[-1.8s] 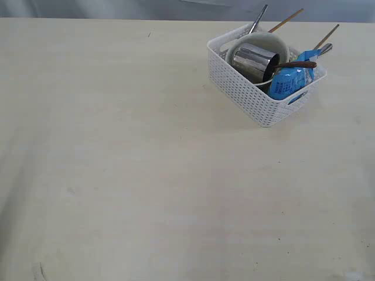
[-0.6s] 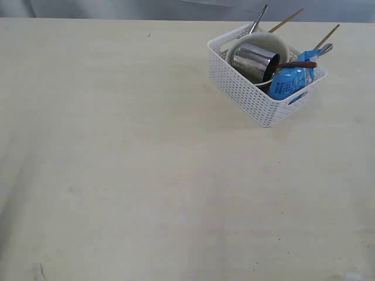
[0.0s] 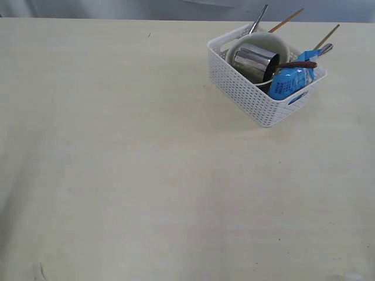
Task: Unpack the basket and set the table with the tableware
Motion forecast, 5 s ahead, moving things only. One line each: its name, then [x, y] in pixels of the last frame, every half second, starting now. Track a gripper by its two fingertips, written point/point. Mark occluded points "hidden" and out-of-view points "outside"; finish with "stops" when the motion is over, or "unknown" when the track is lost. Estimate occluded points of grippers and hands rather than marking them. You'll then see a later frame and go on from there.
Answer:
dark red wooden spoon: [286, 66] [286, 66] [286, 66] [286, 66] [286, 66] [286, 66] [286, 66] [286, 66] [286, 66] [286, 65] [290, 49]
robot's right gripper: outside outside [370, 30]/outside [318, 40]/[354, 32] [281, 46]/[310, 39] [282, 62]/[303, 55] [288, 72]/[309, 64] [288, 71]/[309, 64] [293, 70]/[305, 65] [294, 69]/[303, 66] [308, 51]/[318, 47]

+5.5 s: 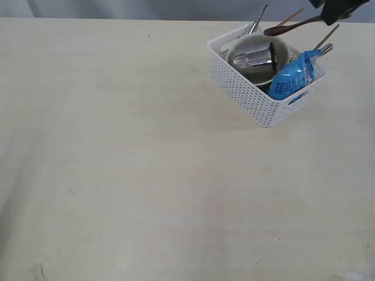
dark red wooden spoon: [296, 25] [288, 11] [192, 4] [197, 82] [270, 180] [257, 191] [261, 188] [265, 185] [263, 182] stops
robot's right gripper: [326, 19]/[337, 13] [332, 1]/outside outside [239, 46]/[228, 33] [290, 141]/[275, 136] [263, 136]/[252, 135] [264, 132]/[253, 132] [262, 139]/[252, 138] [263, 137]/[246, 136] [243, 22]/[229, 7] outside

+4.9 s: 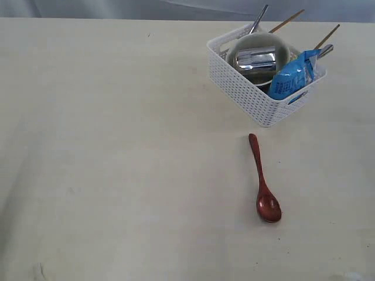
brown wooden chopstick: [305, 59] [305, 59] [305, 59] [305, 59] [307, 54] [313, 41] [316, 34] [327, 21] [321, 12] [300, 11] [299, 12]
robot's right gripper: outside outside [326, 20]/[341, 27] [314, 30]/[335, 41] [322, 30]/[323, 30] outside outside outside outside outside outside

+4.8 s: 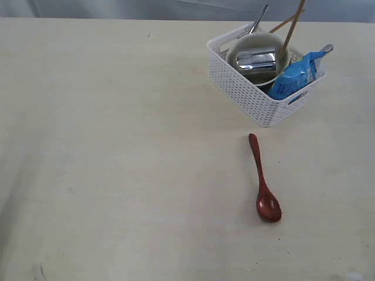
brown wooden chopstick: [298, 12] [301, 12] [303, 27] [271, 70] [262, 146] [254, 171] [244, 180] [229, 186] [189, 185] [169, 184] [164, 183]
robot's right gripper: outside outside outside outside [245, 65]/[246, 65] [229, 123]/[230, 123] [223, 125]/[224, 125] [222, 123]/[233, 125] [217, 114]/[238, 118] [216, 103]/[238, 105] [214, 60]/[237, 60]

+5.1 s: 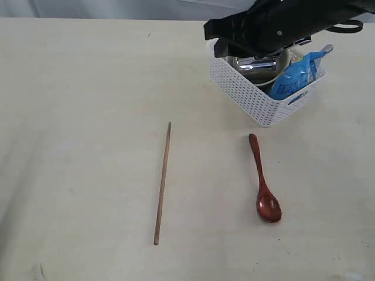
light brown wooden chopstick: [268, 33] [268, 33] [268, 33] [268, 33] [268, 33] [268, 33] [268, 34] [268, 34] [270, 28] [278, 13] [292, 17]
robot's right gripper: [215, 52]/[239, 53] [216, 41]/[242, 42] [220, 30]/[251, 29] [290, 2]/[320, 6] outside/[301, 11] [288, 12]/[305, 26] [294, 14]/[299, 18] [295, 12]/[299, 16] outside outside outside

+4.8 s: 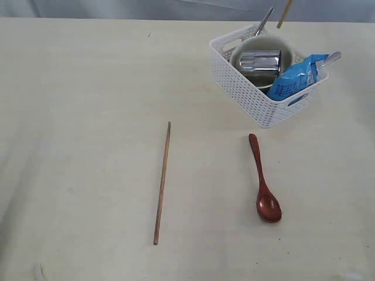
light brown wooden chopstick: [287, 9] [301, 29] [252, 134] [235, 185] [237, 200] [238, 197] [239, 190] [237, 191] [222, 192] [184, 194] [171, 194]
robot's right gripper: outside outside [202, 66]/[205, 66] [224, 123]/[227, 123] [225, 142]/[228, 142] [223, 131]/[225, 131] [223, 128]/[226, 128] [224, 129]/[226, 129] [216, 130]/[236, 131] [216, 131]/[237, 132] [218, 83]/[240, 80]

